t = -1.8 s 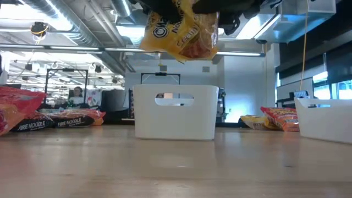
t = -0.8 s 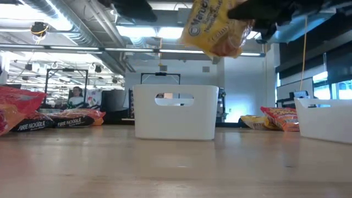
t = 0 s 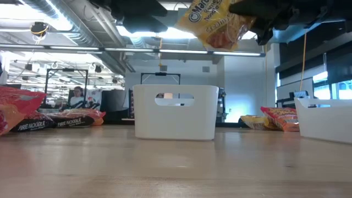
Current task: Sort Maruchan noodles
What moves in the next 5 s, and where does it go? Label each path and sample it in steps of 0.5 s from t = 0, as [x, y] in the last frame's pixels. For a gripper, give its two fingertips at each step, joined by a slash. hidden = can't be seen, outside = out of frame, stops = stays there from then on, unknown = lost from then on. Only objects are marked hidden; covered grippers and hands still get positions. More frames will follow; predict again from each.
yellow Maruchan ramen packet: [216, 16] [216, 15] [198, 11] [186, 4] [182, 3] [178, 9] [172, 28] [169, 53] [167, 77] [164, 89] [163, 97]
robot's left gripper: [167, 30]/[167, 14] [173, 13]/outside [188, 12]/outside [189, 9]/outside [189, 4]/outside [183, 10]/[183, 2] [171, 39]/[172, 36] [168, 61]/[169, 60] [162, 84]/[162, 83] [160, 91]/[160, 90] [158, 99]/[158, 98]
robot's right gripper: [228, 9]/[227, 17] [228, 7]/[226, 15] [209, 1]/[208, 9] outside outside outside/[204, 1] [216, 11]/[221, 17] [210, 47]/[217, 48] [208, 69]/[213, 69] [207, 78]/[212, 79] [207, 78]/[211, 78]

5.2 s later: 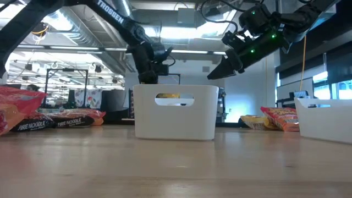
robot's left gripper: [157, 103]/[157, 103] [158, 111]/[158, 111] [157, 111]/[157, 112] [159, 106]/[159, 107] [159, 106]/[160, 107] [161, 105]/[162, 107] [163, 92]/[165, 95] [162, 73]/[164, 73] [137, 41]/[138, 34] [97, 49]/[94, 33] outside
robot's right gripper: [207, 78]/[211, 78] [207, 78]/[211, 78] [207, 77]/[210, 78] [207, 77]/[210, 78] [207, 77]/[210, 78] [206, 76]/[209, 78] [206, 76]/[209, 78] [206, 75]/[209, 78] [205, 71]/[206, 75] [205, 56]/[201, 64] [213, 53]/[206, 61]

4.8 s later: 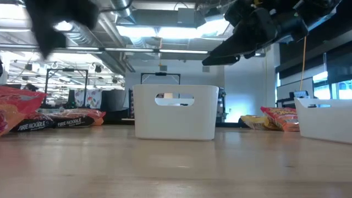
yellow Maruchan ramen packet: hidden hidden hidden hidden hidden hidden hidden hidden hidden [47, 99] [44, 108]
red Saucy Noods packet: [4, 111] [4, 111] [4, 111] [4, 111] [6, 112] [7, 114] [8, 114] [24, 116] [27, 117] [32, 117] [39, 118]
robot's left gripper: [33, 61]/[27, 41] outside outside outside outside outside outside outside outside [57, 65]/[57, 65] [51, 69]/[45, 64]
robot's right gripper: [210, 55]/[203, 63] [214, 51]/[207, 60] [214, 52]/[207, 61] [211, 64]/[205, 71] stops

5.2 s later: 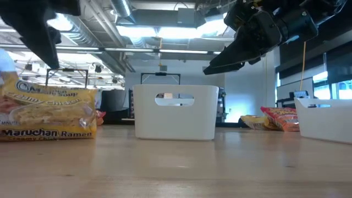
yellow Maruchan ramen packet: [42, 111] [43, 115] [43, 116] [43, 118] [46, 120] [49, 119] [60, 112] [81, 100] [85, 93] [88, 80] [103, 60]
robot's left gripper: [58, 69]/[54, 61] [55, 88]/[54, 82] [54, 102]/[54, 90] [56, 111]/[55, 101] [65, 114]/[61, 105] [66, 111]/[66, 111] [91, 82]/[91, 82] [95, 68]/[95, 68] [94, 56]/[94, 56] [100, 36]/[100, 36] [111, 22]/[111, 22]
robot's right gripper: [209, 65]/[205, 72] [210, 66]/[205, 73] [210, 66]/[205, 73] [210, 66]/[205, 73] [209, 66]/[205, 73] [209, 66]/[205, 73] [207, 50]/[201, 60] [202, 28]/[195, 47] [185, 35]/[180, 55] [153, 41]/[151, 60] [146, 46]/[144, 66]

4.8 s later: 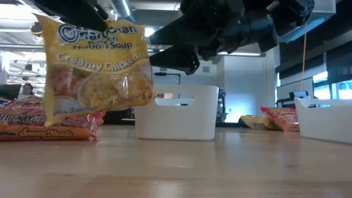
yellow Maruchan ramen packet: [98, 68] [112, 49] [125, 34] [136, 49] [142, 55] [144, 55] [143, 55] [142, 55] [142, 55] [146, 57] [150, 60]
robot's left gripper: [107, 29]/[107, 29] [118, 11]/[118, 11] outside outside [150, 6]/outside [150, 32]/[147, 11] [146, 59]/[143, 37] [144, 66]/[143, 55] [143, 65]/[142, 59] [137, 52]/[136, 48] [147, 67]/[146, 66]
robot's right gripper: [148, 40]/[146, 61] [139, 36]/[136, 60] [139, 37]/[135, 57] [142, 59]/[142, 66] [151, 62]/[151, 67] [151, 64]/[152, 68] [150, 62]/[151, 66] [150, 61]/[151, 66] [148, 56]/[149, 63] [191, 12]/[185, 29] [218, 25]/[214, 34]

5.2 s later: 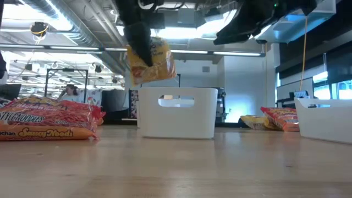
yellow Maruchan ramen packet: [151, 61] [155, 74] [160, 88] [160, 96] [160, 102] [160, 107] stops
robot's left gripper: [153, 65]/[153, 65] [165, 74]/[165, 74] [161, 92]/[161, 92] [158, 98]/[157, 97] [155, 106]/[154, 106] [158, 112]/[156, 112] [159, 107]/[157, 107] [163, 93]/[162, 94] [168, 69]/[168, 67] [156, 69]/[157, 69] [155, 63]/[156, 62]
robot's right gripper: [216, 36]/[214, 42] [214, 47]/[214, 51] [214, 49]/[213, 54] [214, 49]/[213, 53] [214, 49]/[213, 53] [214, 49]/[213, 54] [213, 53]/[212, 57] [212, 57]/[211, 61] [214, 64]/[215, 66] stops

